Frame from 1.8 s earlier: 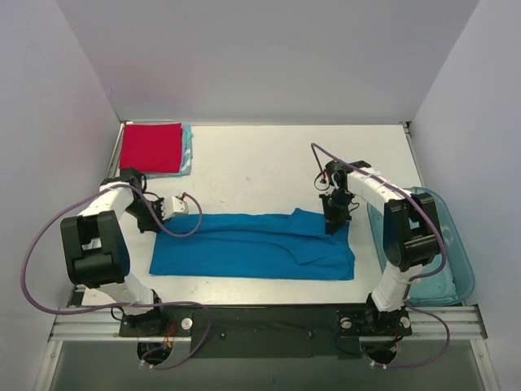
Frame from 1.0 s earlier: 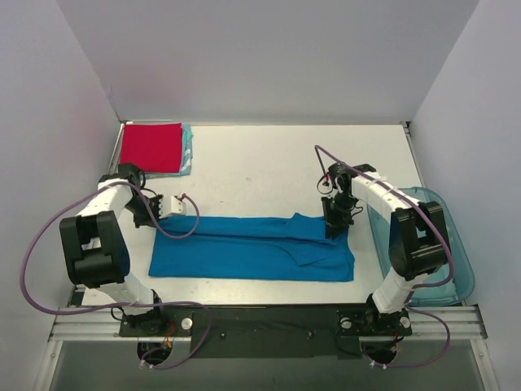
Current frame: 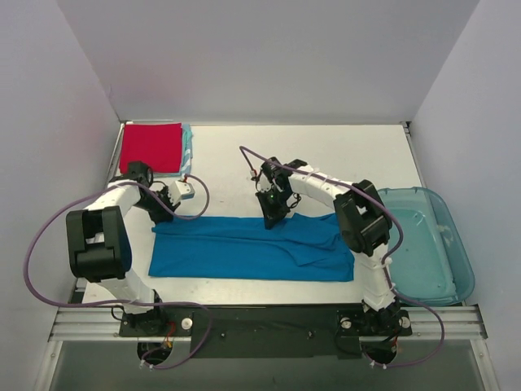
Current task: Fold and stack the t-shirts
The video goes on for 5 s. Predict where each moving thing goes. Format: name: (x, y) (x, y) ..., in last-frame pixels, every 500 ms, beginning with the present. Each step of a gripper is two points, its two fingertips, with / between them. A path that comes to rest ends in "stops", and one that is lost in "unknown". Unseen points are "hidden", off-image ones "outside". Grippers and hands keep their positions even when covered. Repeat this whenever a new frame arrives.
robot's left gripper: (173, 220)/(173, 220) (169, 233)/(169, 233) (180, 221)/(180, 221) (192, 207)/(192, 207) (191, 210)/(191, 210) (197, 219)/(197, 220) (184, 235)/(184, 236) (167, 243)/(167, 244) (207, 232)/(207, 233) (206, 246)/(206, 247) (219, 213)/(218, 221)
robot's right gripper: (266, 229)/(268, 228) (265, 240)/(267, 240) (265, 237)/(267, 236) (255, 231)/(257, 231) (248, 244)/(249, 243) (247, 248)/(249, 247) (248, 248)/(249, 247) (251, 247)/(252, 246) (261, 232)/(262, 231) (273, 248)/(275, 247) (296, 232)/(307, 232)

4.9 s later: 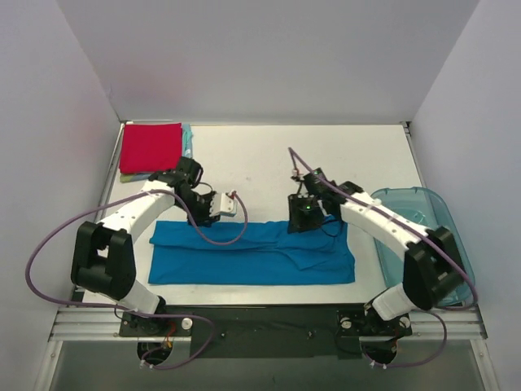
blue t-shirt: (254, 253) (254, 253) (255, 253) (255, 251) (257, 250) (257, 250) (257, 245) (257, 241) stops
robot's left gripper: (213, 219)/(212, 227) (275, 219)/(276, 226) (264, 212)/(266, 222) (260, 218)/(260, 219) (256, 217)/(256, 217) (260, 206)/(260, 207) (249, 213)/(252, 217) (244, 210)/(248, 217) (239, 197)/(244, 205) (226, 191)/(231, 198) (187, 195)/(194, 202)
robot's right gripper: (288, 232)/(297, 231) (334, 244)/(343, 247) (334, 218)/(345, 221) (340, 222)/(342, 222) (343, 218)/(352, 220) (337, 209)/(340, 210) (340, 219)/(343, 220) (329, 188)/(332, 188) (325, 214)/(327, 215) (327, 202)/(330, 202) (333, 236)/(335, 236)

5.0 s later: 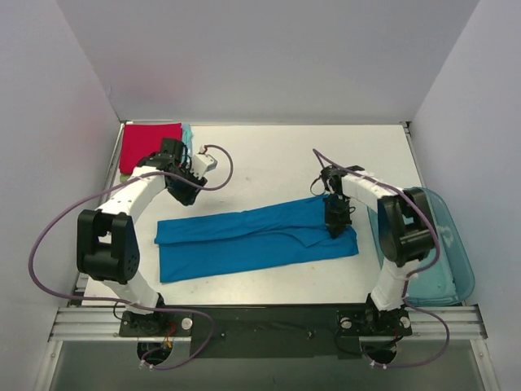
blue t-shirt: (257, 239) (256, 217) (256, 213) (261, 217) (272, 198) (272, 198) (272, 198) (278, 201) (282, 203) stops
robot's left gripper: (187, 196)/(194, 203) (178, 200)/(186, 207) (180, 234)/(183, 237) (201, 255)/(202, 259) (193, 260)/(194, 270) (215, 247)/(210, 262) (229, 249)/(220, 261) (238, 270)/(228, 282) (241, 267)/(231, 280) stops
robot's right gripper: (333, 237)/(335, 237) (318, 174)/(320, 175) (324, 166)/(327, 168) (325, 183)/(327, 185) (313, 146)/(315, 150) (319, 160)/(330, 170) (277, 263)/(292, 266) (297, 273)/(299, 274) (291, 220)/(294, 220) (274, 205)/(276, 206) (265, 217)/(267, 217)

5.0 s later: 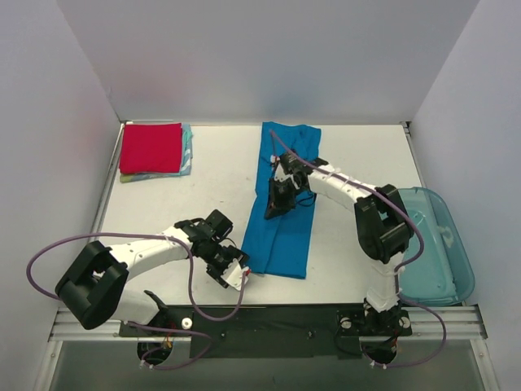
blue t-shirt: (283, 200) (284, 200) (284, 200) (285, 204) (286, 196) (288, 186) (288, 183) (288, 180) (291, 180) stops
robot's left gripper: (243, 266)/(232, 280) (244, 267)/(234, 281) (255, 260)/(244, 276) (252, 273)/(252, 273) (256, 245)/(256, 245) (267, 184)/(267, 184) (268, 176)/(268, 176) (264, 158)/(265, 162) (267, 178)/(268, 181) (267, 177)/(268, 187) (269, 219)/(265, 234)
robot's right gripper: (265, 218)/(267, 218) (271, 253)/(273, 253) (306, 271)/(319, 275) (301, 280)/(304, 281) (306, 258)/(309, 259) (311, 198)/(313, 199) (312, 188)/(315, 189) (320, 178)/(324, 179) (308, 191)/(310, 192) (320, 206)/(331, 211) (316, 225)/(327, 230)

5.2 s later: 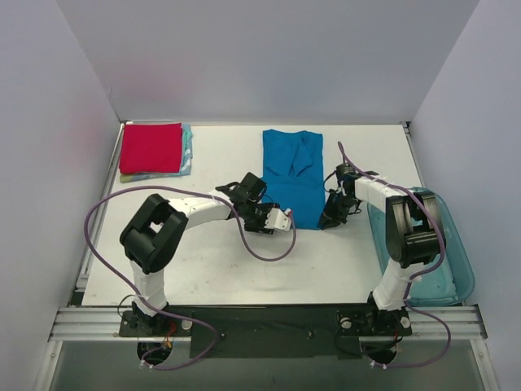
blue t-shirt: (293, 180) (295, 183) (295, 207) (286, 239) (287, 236) (284, 227) (277, 224) (271, 220) (264, 216) stops
robot's left gripper: (268, 220)/(265, 231) (266, 222)/(266, 222) (255, 234)/(255, 234) (249, 229)/(249, 229) (261, 204)/(261, 204) (257, 196)/(257, 196) (244, 200)/(244, 200) (232, 206)/(232, 206) (236, 191)/(236, 191) (242, 188)/(242, 188) (243, 188)/(243, 188)
robot's right gripper: (319, 226)/(322, 228) (319, 231)/(322, 232) (316, 256)/(319, 257) (316, 242)/(319, 243) (321, 214)/(323, 215) (314, 201)/(317, 202) (303, 192)/(305, 193) (291, 189)/(303, 193) (295, 203)/(305, 207) (292, 189)/(303, 193) (293, 192)/(295, 193)

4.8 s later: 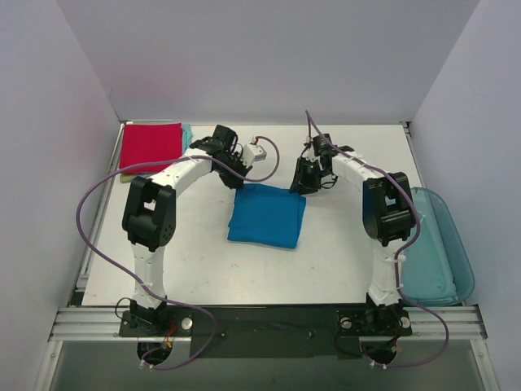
blue t-shirt: (267, 216) (268, 215) (270, 214) (271, 213) (271, 213) (270, 210) (266, 206) (265, 205) (265, 205) (264, 204) (256, 202)
robot's left gripper: (242, 188)/(242, 188) (244, 185)/(244, 185) (250, 181)/(250, 181) (256, 178)/(256, 178) (254, 179)/(254, 179) (249, 176)/(249, 176) (232, 167)/(241, 176) (237, 168)/(248, 177) (241, 171)/(249, 179) (242, 177)/(242, 177) (228, 174)/(228, 174)
robot's right gripper: (290, 191)/(297, 193) (296, 193)/(298, 194) (303, 196)/(305, 196) (308, 197)/(311, 198) (308, 194)/(310, 195) (304, 187)/(306, 188) (298, 184)/(308, 188) (298, 177)/(308, 180) (293, 186)/(300, 188) (292, 183)/(294, 184) (278, 175)/(280, 175)

